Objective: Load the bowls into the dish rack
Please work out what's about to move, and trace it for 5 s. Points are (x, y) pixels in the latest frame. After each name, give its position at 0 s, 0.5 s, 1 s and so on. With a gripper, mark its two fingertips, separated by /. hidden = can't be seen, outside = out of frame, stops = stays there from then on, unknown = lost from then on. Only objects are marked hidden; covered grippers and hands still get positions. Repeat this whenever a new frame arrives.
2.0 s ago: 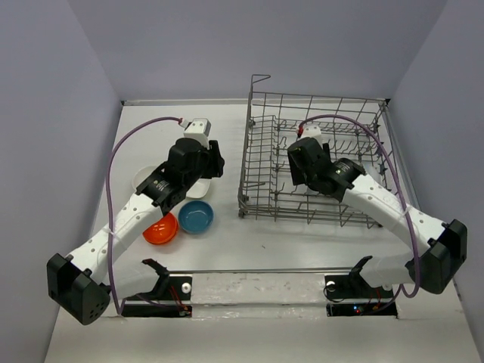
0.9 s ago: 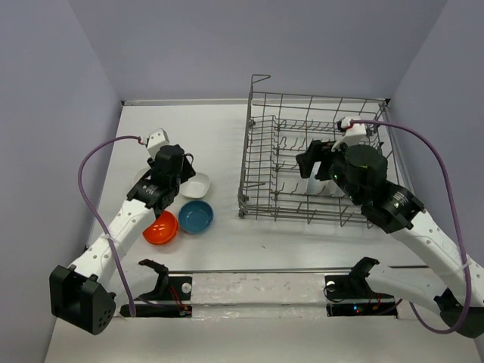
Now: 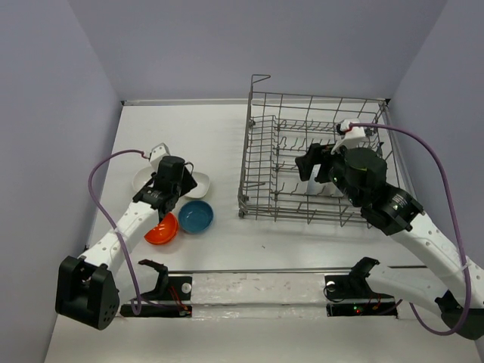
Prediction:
robot's left gripper: (179, 186)/(191, 179) (184, 188)/(196, 183) (176, 186)/(187, 179) (162, 186)/(174, 177) (160, 187)/(171, 177) (161, 186)/(173, 176) (148, 188)/(157, 176) (147, 193)/(153, 179) (148, 197)/(152, 184) (149, 199)/(154, 186) (152, 194)/(154, 189)
robot's right gripper: (297, 157)/(321, 154) (294, 159)/(318, 155) (291, 163)/(315, 159) (290, 163)/(314, 159) (290, 165)/(315, 160) (290, 165)/(314, 160) (289, 166)/(313, 161) stops

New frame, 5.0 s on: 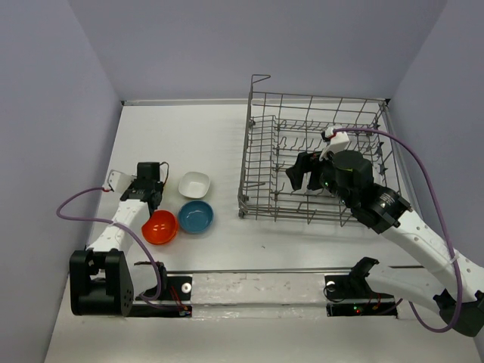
orange bowl with white interior: (150, 181) (152, 178) (156, 175) (161, 172) (163, 163) (165, 145) (176, 122) (200, 108) (205, 114) (209, 118) (236, 131)
lime green bowl: (150, 185) (153, 183) (158, 182) (163, 180) stops
robot's left gripper: (152, 194)/(154, 189) (150, 197)/(154, 185) (152, 193)/(154, 188) (152, 186)/(152, 186) (152, 179)/(152, 179) (150, 160)/(150, 160) (158, 129)/(158, 129) (181, 111)/(181, 111) (184, 116)/(184, 116) (185, 116)/(185, 116) (217, 127)/(217, 127)
robot's right gripper: (287, 169)/(311, 163) (287, 169)/(310, 164) (287, 169)/(310, 164) (286, 170)/(309, 164) (286, 170)/(309, 164) (286, 170)/(309, 164) (287, 166)/(310, 161) (290, 145)/(314, 142) (289, 146)/(314, 143) (286, 147)/(311, 143) (272, 131)/(296, 128)

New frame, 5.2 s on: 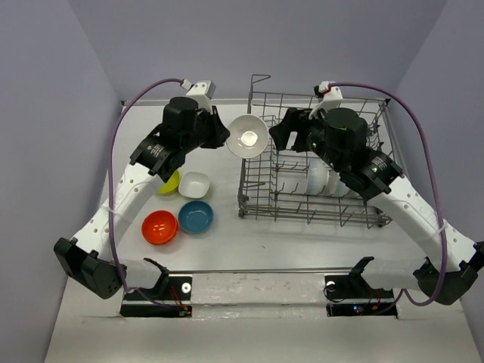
orange bowl with white interior: (247, 136) (257, 133) (262, 134) (266, 135) (267, 136) (272, 137) (284, 136) (297, 137) (305, 137) hidden hidden
robot's left gripper: (228, 132)/(228, 132) (240, 129)/(240, 129) (244, 129)/(244, 129) (246, 129)/(246, 129) (245, 128)/(252, 129) (243, 123)/(257, 126) (224, 117)/(242, 117) (236, 139)/(249, 140) (240, 154)/(251, 155) (234, 162)/(255, 165) (231, 166)/(250, 168)
robot's right gripper: (271, 128)/(295, 125) (272, 128)/(288, 127) (275, 130)/(285, 130) (283, 130)/(284, 130) (286, 132)/(286, 132) (290, 132)/(290, 132) (310, 132)/(310, 132) (327, 134)/(327, 134) (330, 135)/(330, 135) (324, 138)/(324, 138) (325, 138)/(325, 138)

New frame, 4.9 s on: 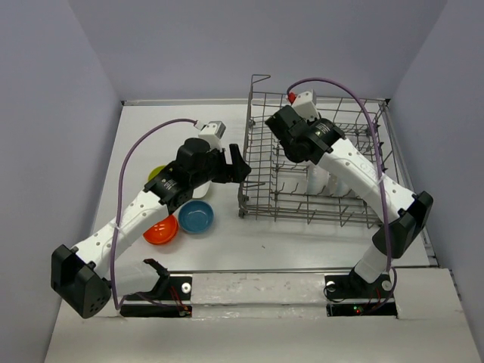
orange bowl with white interior: hidden (302, 153) (302, 153) (305, 158) (308, 162) hidden hidden hidden hidden (318, 158) (327, 160)
gray wire dish rack: (318, 158) (318, 158) (318, 158) (322, 161) (327, 161) (328, 161) (330, 160) (332, 160) (334, 159) (336, 158) (337, 157)
robot's left gripper: (229, 167)/(250, 169) (243, 165)/(250, 166) (249, 165)/(250, 165) (256, 173)/(257, 173) (261, 176)/(262, 175) (265, 175)/(278, 174) (272, 176)/(285, 174) (277, 177)/(289, 176) (283, 179)/(295, 177) (287, 179)/(299, 177) (288, 179)/(300, 177)
robot's right gripper: (327, 138)/(327, 138) (319, 141)/(319, 141) (320, 141)/(320, 140) (320, 143)/(321, 143) (327, 149)/(327, 149) (333, 152)/(333, 152) (332, 152)/(332, 152) (335, 151)/(335, 151) (336, 150)/(336, 150) (334, 151)/(334, 151) (338, 152)/(339, 152)

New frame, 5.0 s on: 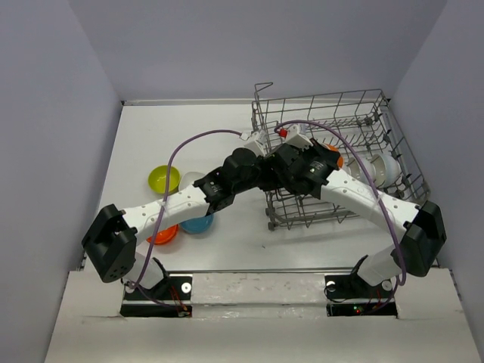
orange bowl with white interior: (327, 160) (327, 157) (325, 158) (325, 159) (326, 161) (324, 163) (319, 166) stops
robot's left gripper: (288, 179)/(300, 177) (287, 176)/(303, 174) (281, 174)/(299, 174) (273, 176)/(292, 177) (261, 175)/(280, 176) (240, 167)/(258, 169) (236, 167)/(254, 168) (234, 167)/(253, 168) (232, 166)/(251, 167) (232, 166)/(251, 167) (231, 161)/(250, 163)
robot's right gripper: (338, 152)/(339, 152) (339, 149)/(339, 149) (338, 150)/(338, 150) (339, 150)/(339, 149) (338, 153)/(338, 153) (334, 153)/(334, 153) (326, 155)/(326, 155) stops

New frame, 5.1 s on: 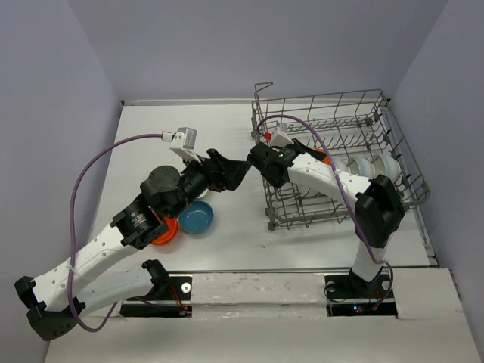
orange bowl with white interior: (317, 164) (317, 165) (314, 169) (311, 175) (309, 178) (308, 180) stops
robot's left gripper: (230, 160)/(249, 162) (229, 160)/(248, 161) (229, 159)/(248, 161) (229, 158)/(248, 160) (229, 158)/(248, 160) (229, 158)/(248, 160) (229, 159)/(248, 160) (229, 159)/(248, 161) (230, 156)/(249, 158) (231, 152)/(251, 153) (224, 141)/(246, 140)
robot's right gripper: (324, 155)/(324, 154) (323, 155)/(323, 155) (321, 158)/(322, 157) (317, 161)/(321, 158) (313, 164)/(321, 158) (310, 166)/(320, 158) (307, 168)/(319, 159) (305, 169)/(318, 160) (305, 172)/(319, 161) (306, 168)/(323, 157) (316, 162)/(338, 152)

